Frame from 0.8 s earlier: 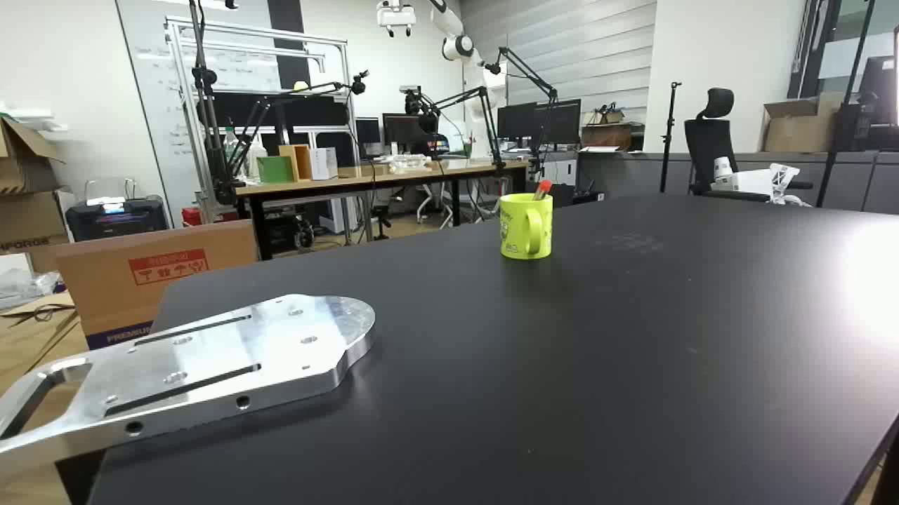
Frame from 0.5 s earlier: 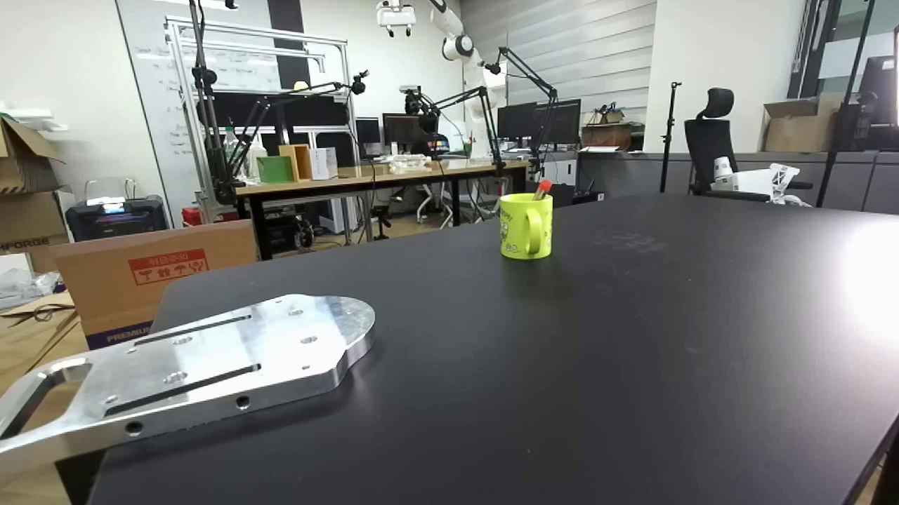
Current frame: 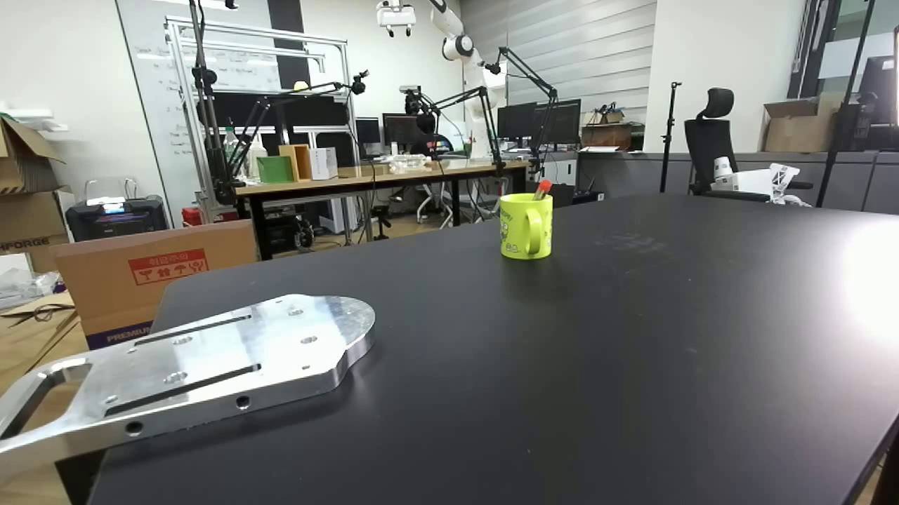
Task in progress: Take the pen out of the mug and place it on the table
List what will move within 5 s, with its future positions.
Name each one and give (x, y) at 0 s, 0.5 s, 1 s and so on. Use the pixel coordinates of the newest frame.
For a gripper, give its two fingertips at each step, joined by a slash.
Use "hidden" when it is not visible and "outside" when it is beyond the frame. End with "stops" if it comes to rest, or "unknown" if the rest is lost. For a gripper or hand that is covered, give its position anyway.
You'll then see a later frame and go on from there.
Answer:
gripper: outside outside (836, 15)/(794, 9) (697, 50)/(646, 39) (664, 49)/(608, 36) (663, 50)/(607, 37) (616, 101)/(565, 89) (572, 150)/(522, 132) (582, 170)/(529, 153) (585, 182)/(532, 163) (573, 196)/(529, 181)

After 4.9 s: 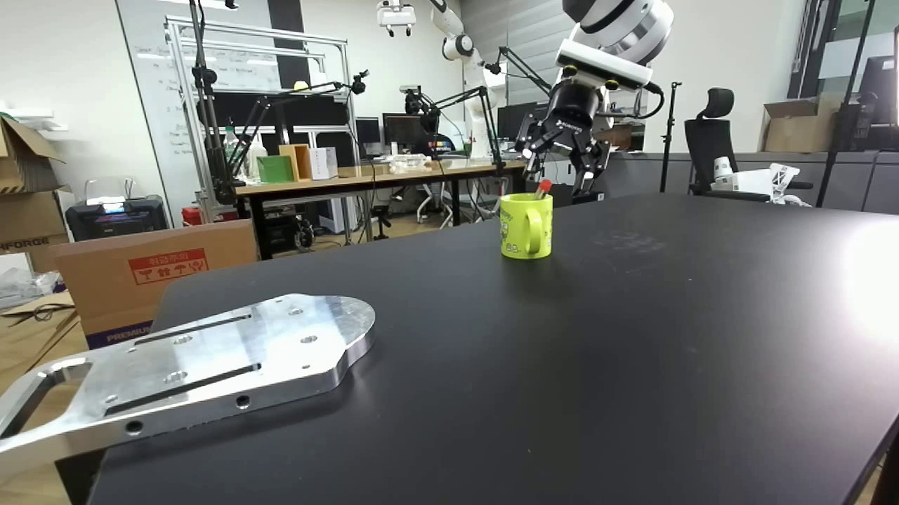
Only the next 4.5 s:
grey marker pen with red cap: (528, 216) (528, 216) (528, 216) (528, 216) (532, 215) (534, 190) (541, 118) (571, 120) (601, 160) (628, 209)
gripper: (575, 194)/(528, 178) (556, 196)/(536, 189) (563, 198)/(532, 187) (573, 201)/(530, 188) (555, 202)/(541, 198) (551, 179)/(540, 175) (558, 100)/(546, 95) (585, 104)/(575, 102) (612, 160)/(602, 159) (637, 214)/(627, 213)

